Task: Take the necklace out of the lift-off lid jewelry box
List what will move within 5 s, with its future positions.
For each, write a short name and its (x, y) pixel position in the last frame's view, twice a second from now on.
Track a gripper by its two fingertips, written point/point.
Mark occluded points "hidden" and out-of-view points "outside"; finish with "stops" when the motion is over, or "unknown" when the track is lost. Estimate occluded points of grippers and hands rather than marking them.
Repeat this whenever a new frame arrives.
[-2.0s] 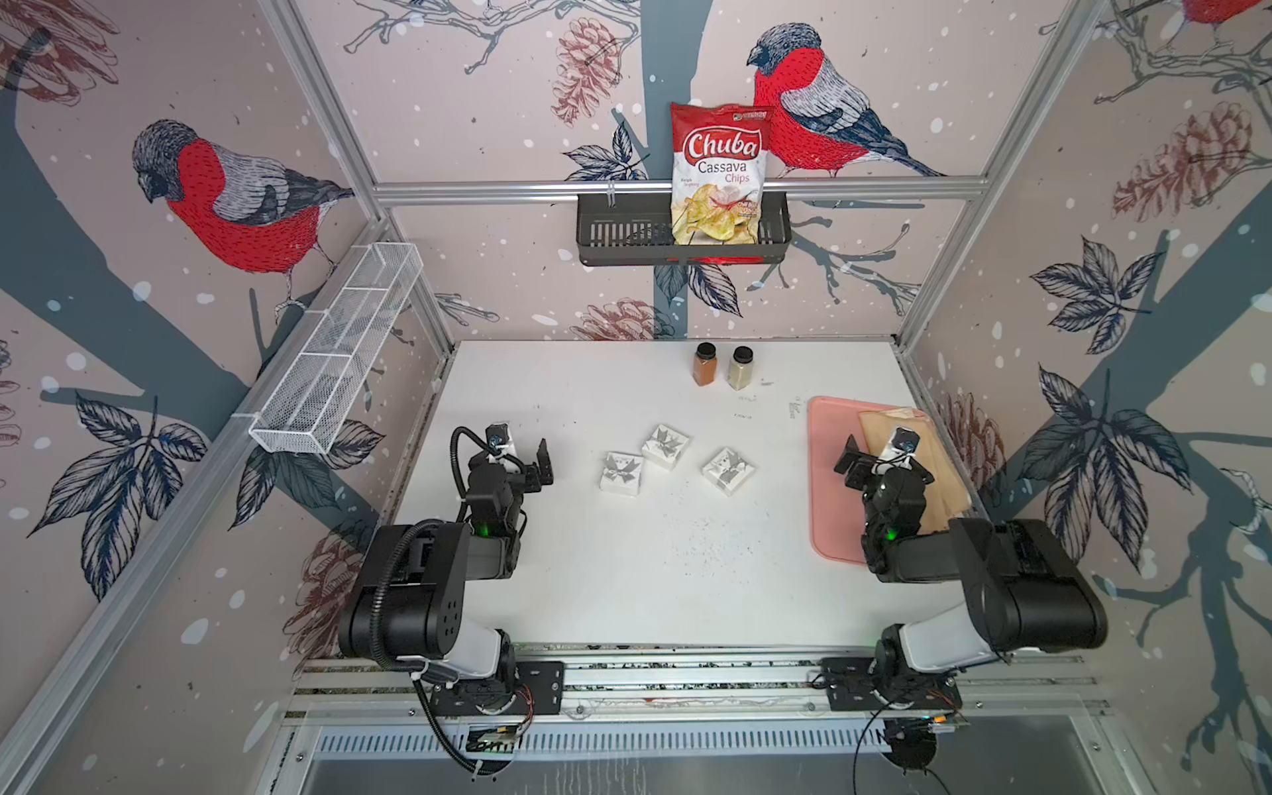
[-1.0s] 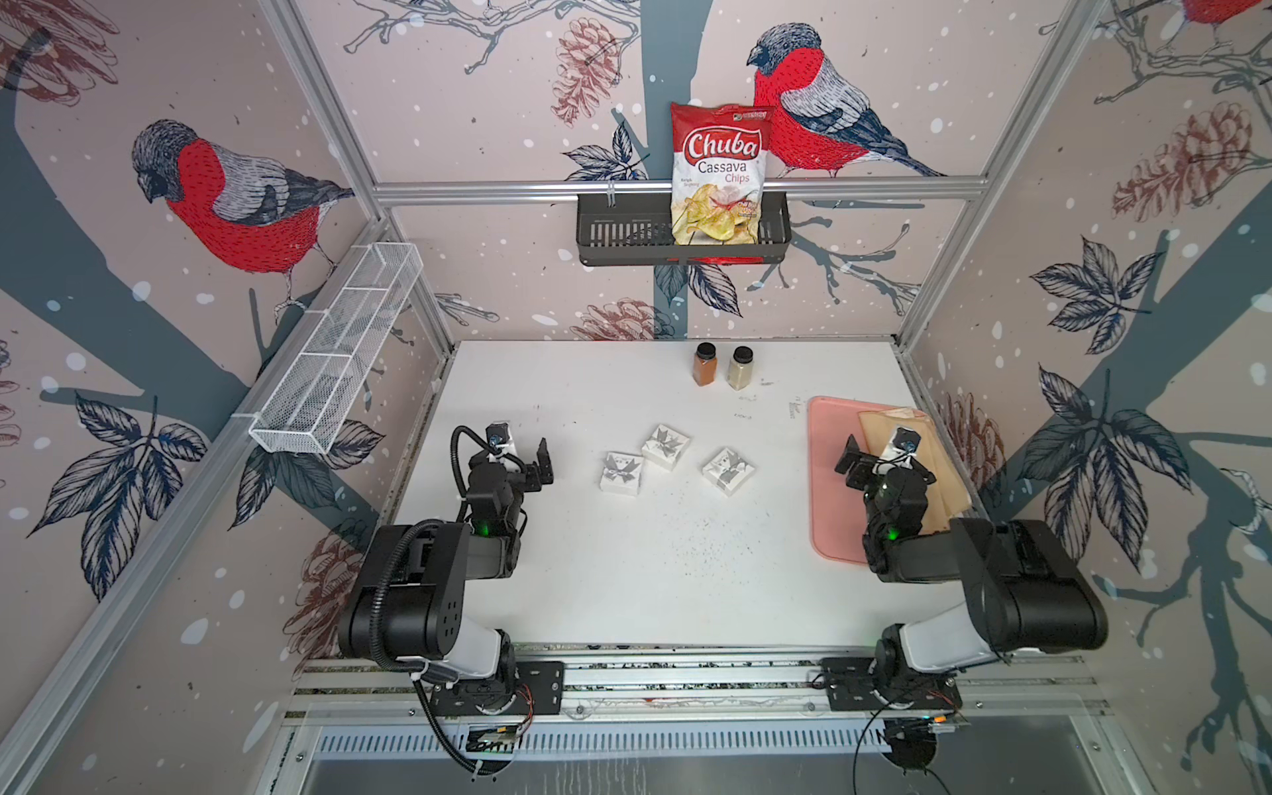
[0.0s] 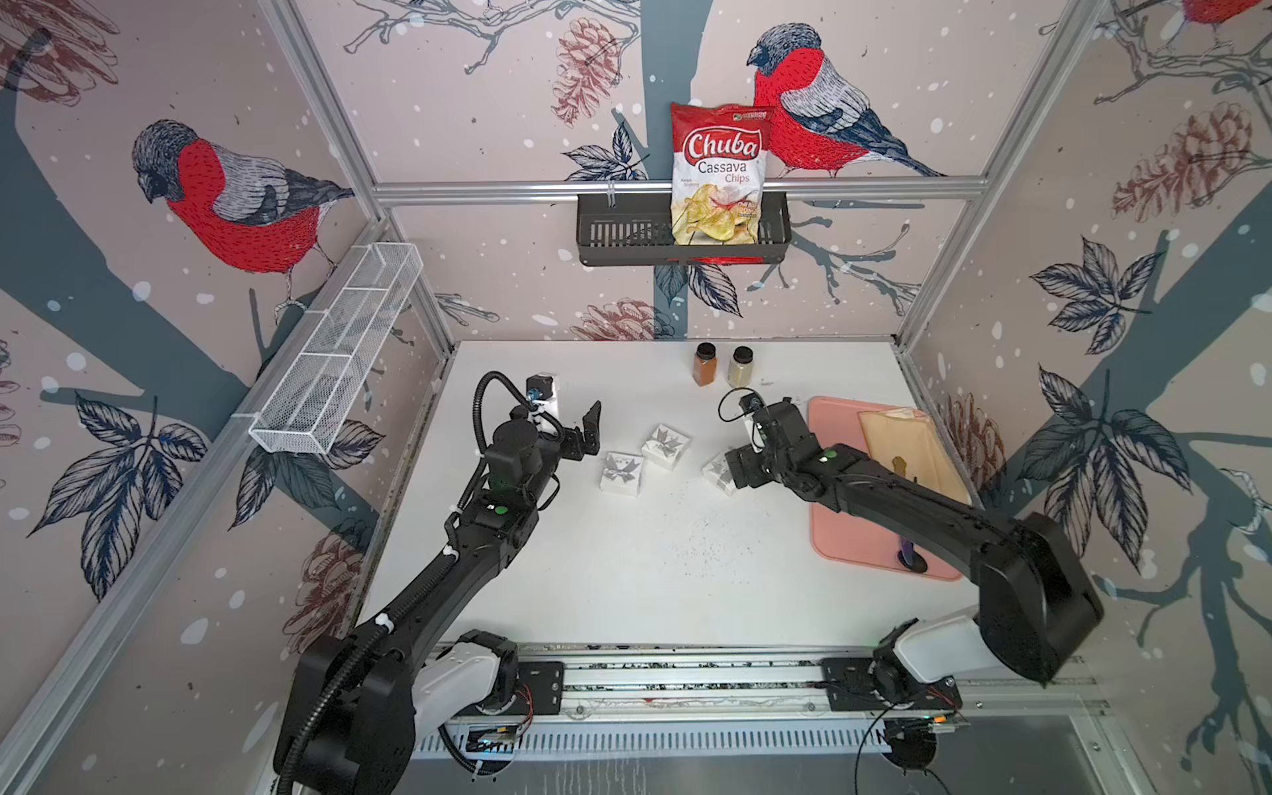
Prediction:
white box lid with silver bow: (727, 469) (727, 469) (727, 469) (727, 468) (724, 463) (720, 429) (705, 426) (697, 428) (695, 429) (694, 429) (720, 422)
white jewelry box base: (727, 473) (727, 473) (727, 473) (727, 472) (723, 467) (715, 433) (700, 430) (691, 432) stops
robot's left gripper: (549, 397)/(598, 404) (563, 410)/(611, 423) (568, 411)/(614, 426) (570, 411)/(616, 426) (580, 413)/(623, 430) (625, 416)/(654, 440) (663, 408)/(672, 441) (679, 417)/(682, 463) (683, 417)/(686, 462) (686, 421)/(688, 454) (684, 419)/(687, 451)
robot's right gripper: (730, 459)/(772, 443) (712, 479)/(747, 453) (712, 484)/(743, 459) (715, 484)/(744, 460) (715, 478)/(739, 460) (712, 436)/(727, 420) (705, 441)/(704, 414) (701, 442)/(696, 415) (698, 446)/(692, 418) (695, 448)/(690, 419) (720, 439)/(716, 409)

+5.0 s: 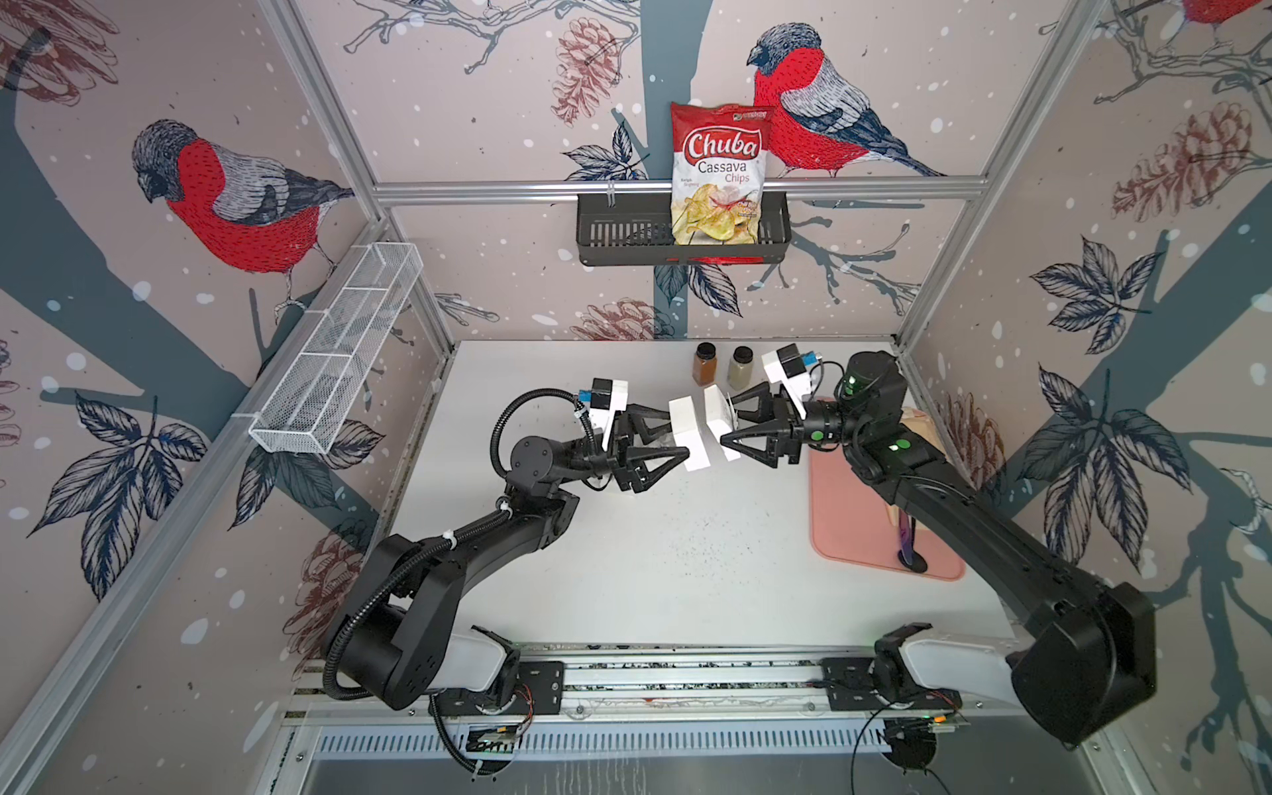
white box lid with silver bow: (721, 421) (743, 423) (749, 468) (749, 473) (749, 473) (749, 473) (749, 473) (749, 473) (749, 473) hidden hidden
white jewelry box base: (688, 431) (688, 431) (685, 434) (684, 440) (684, 450) (684, 453) (684, 452) (686, 445) (686, 463) (694, 511) (696, 514)
gray foam insert: hidden hidden hidden hidden hidden hidden hidden hidden (686, 463) (696, 509) (697, 511)
robot's left gripper: (684, 419)/(687, 451) (684, 417)/(686, 450) (681, 418)/(684, 453) (681, 422)/(683, 458) (682, 433)/(680, 474) (683, 436)/(680, 477) (683, 436)/(680, 478) (671, 425)/(677, 472) (607, 394)/(638, 422) (579, 405)/(615, 421) (575, 412)/(612, 426)
robot's right gripper: (721, 438)/(718, 409) (731, 427)/(750, 420) (734, 468)/(768, 466) (732, 435)/(747, 429) (717, 441)/(716, 428) (704, 448)/(700, 433) (690, 445)/(689, 440) (692, 432)/(692, 431) (702, 466)/(702, 465) (716, 510)/(717, 509) (699, 509)/(713, 501)

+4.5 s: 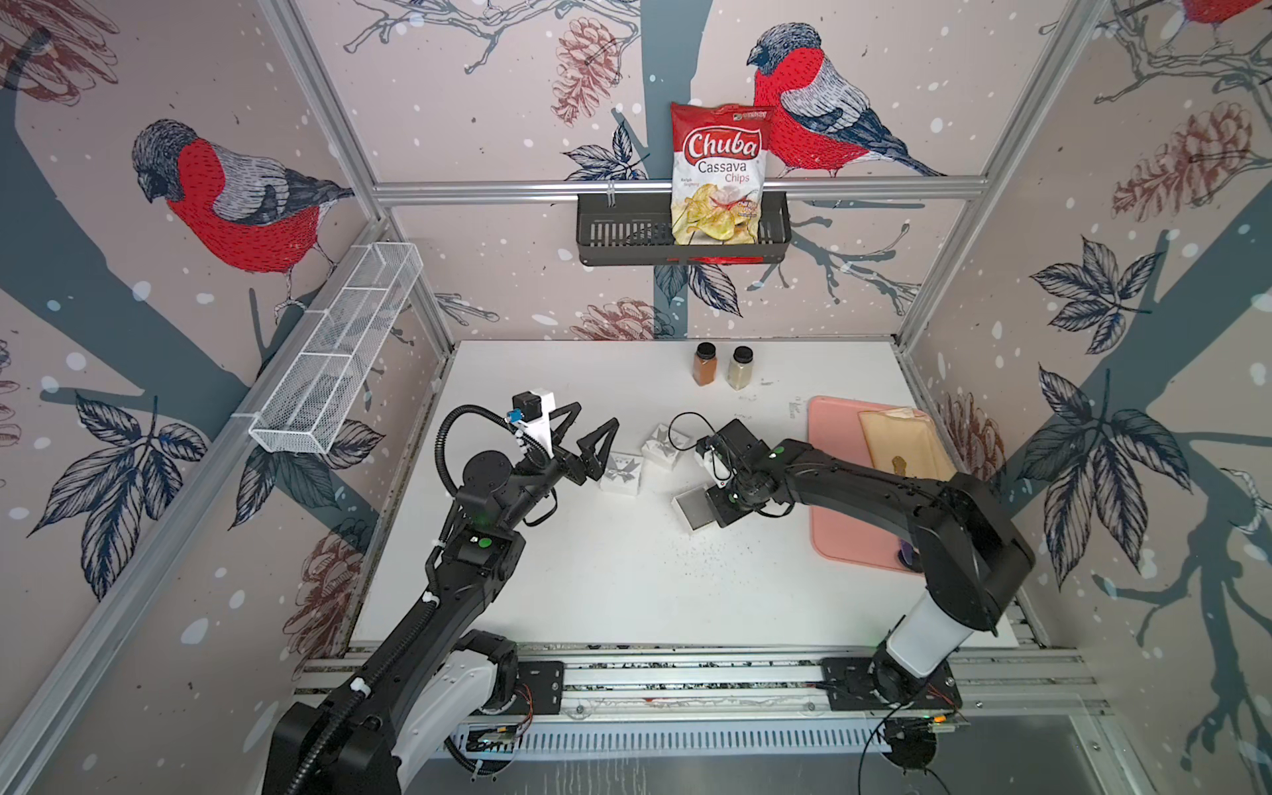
gray foam insert: (696, 509) (697, 511) (698, 513) (698, 513) (692, 505) (688, 493) (682, 474) (682, 468) (682, 467) (680, 454) (678, 439)
robot's left gripper: (579, 405)/(615, 421) (575, 412)/(612, 426) (577, 424)/(612, 438) (588, 451)/(616, 462) (629, 479)/(651, 492) (643, 473)/(663, 483) (653, 440)/(672, 454) (658, 447)/(676, 462) (667, 450)/(680, 461) (676, 451)/(676, 451) (676, 437)/(677, 438)
robot's right gripper: (716, 510)/(717, 509) (699, 509)/(713, 501) (689, 522)/(707, 511) (694, 519)/(702, 515) (687, 504)/(690, 503) (682, 488)/(685, 487) (676, 469)/(679, 467) (676, 466)/(679, 462) (677, 466)/(681, 462) (677, 466)/(686, 456) (705, 462)/(713, 451)

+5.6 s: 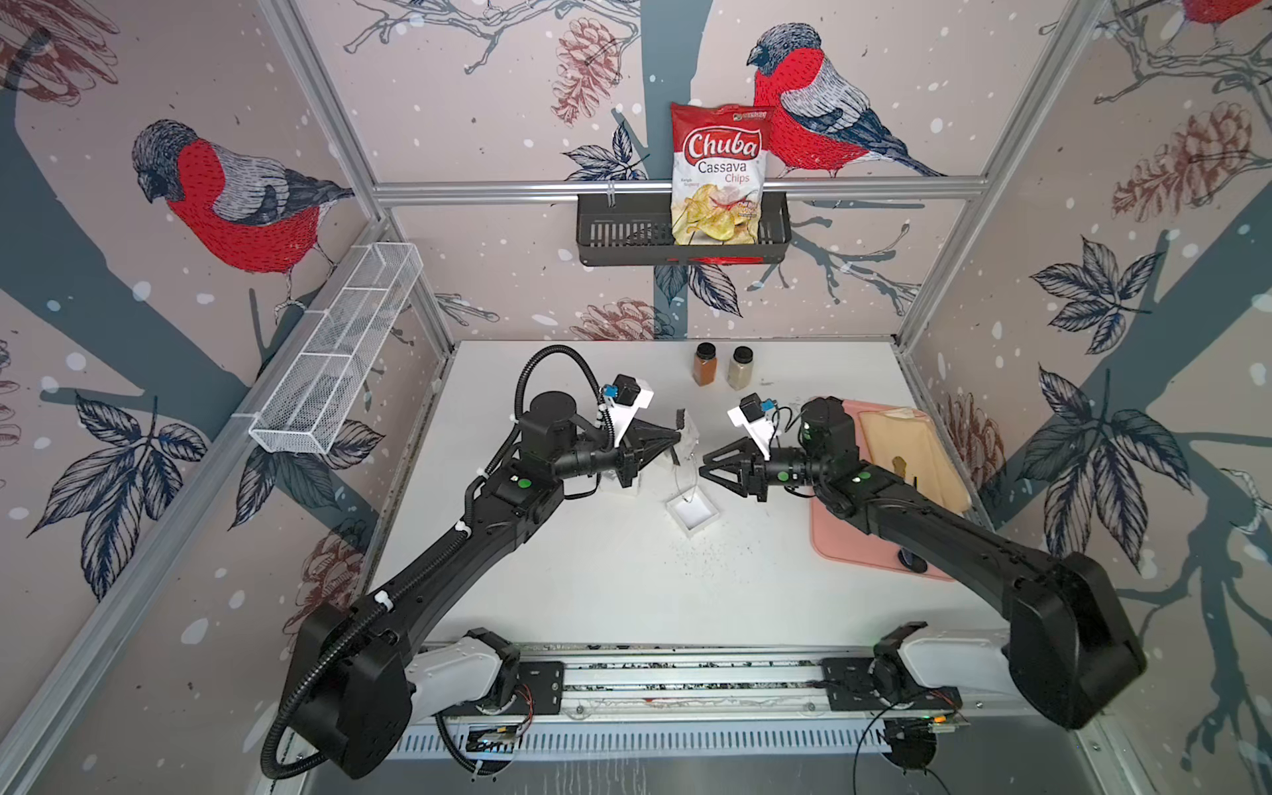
gray foam insert: (680, 437) (682, 439) (684, 441) (684, 440) (683, 439) (666, 429) (626, 403) (615, 418) (616, 429) (619, 433) (632, 438)
thin silver necklace: (682, 477) (680, 473) (680, 475) (683, 477) (682, 473) (691, 467) (708, 452) (702, 413) (685, 392) (681, 398) (691, 415)
robot's left gripper: (678, 435)/(679, 436) (678, 437)/(679, 439) (678, 439)/(678, 440) (678, 438)/(678, 439) (676, 436)/(677, 438) (657, 420)/(658, 421) (626, 398)/(627, 398) (614, 421)/(615, 422) (611, 430)/(612, 430) (612, 432)/(613, 433) (625, 435)/(626, 436)
robot's right gripper: (701, 470)/(704, 460) (698, 468)/(700, 458) (696, 471)/(697, 458) (697, 468)/(697, 458) (697, 466)/(697, 464) (709, 464)/(709, 463) (720, 441)/(720, 441) (713, 387)/(713, 386) (682, 358)/(682, 358) (704, 398)/(705, 398) (730, 427)/(745, 425)

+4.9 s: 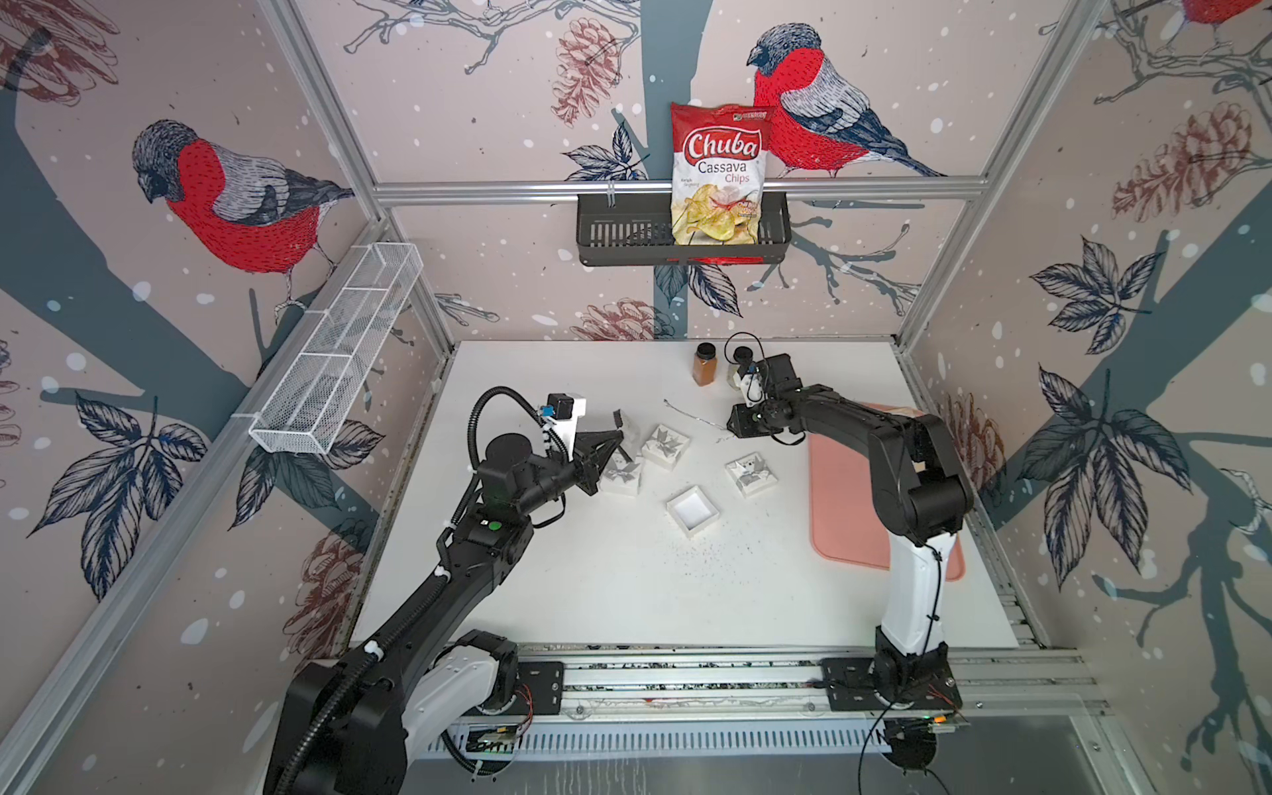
gray foam insert: (624, 435) (662, 447) (682, 465) (684, 465) (688, 461) (697, 462) (699, 492) (696, 502) stops
robot's left gripper: (620, 434)/(622, 434) (653, 445)/(653, 446) (673, 463)/(673, 465) (673, 464)/(673, 466) (670, 451)/(674, 470) (638, 430)/(655, 446) (636, 446)/(653, 461) (642, 471)/(657, 485) (658, 501)/(668, 511) (673, 541)/(676, 543) (681, 538)/(682, 538)
robot's right gripper: (727, 426)/(739, 425) (711, 430)/(720, 422) (700, 453)/(692, 433) (695, 459)/(691, 451) (698, 453)/(698, 452) (716, 462)/(717, 461) (712, 490)/(712, 490) (708, 496)/(708, 496) stops

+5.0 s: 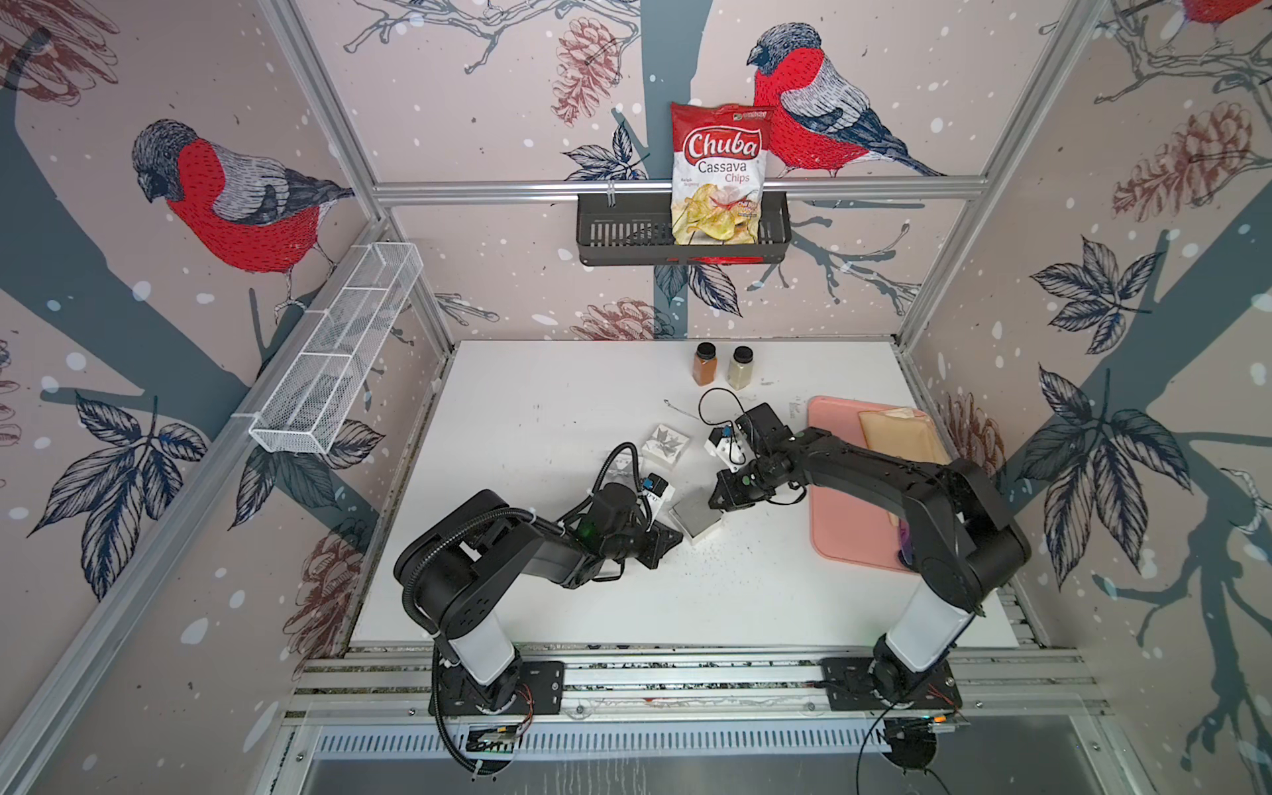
robot's left gripper: (681, 538)/(682, 538) (678, 530)/(679, 530) (675, 524)/(676, 525) (674, 517)/(674, 518) (665, 507)/(666, 508) (625, 480)/(638, 485) (612, 476)/(627, 481) (612, 475)/(629, 480) stops
robot's right gripper: (710, 505)/(710, 505) (705, 513)/(706, 513) (709, 510)/(715, 508) (704, 501)/(719, 494) (706, 492)/(716, 488) (686, 497)/(692, 494) (689, 512)/(696, 508) (692, 495)/(699, 491) (708, 497)/(712, 495) stops

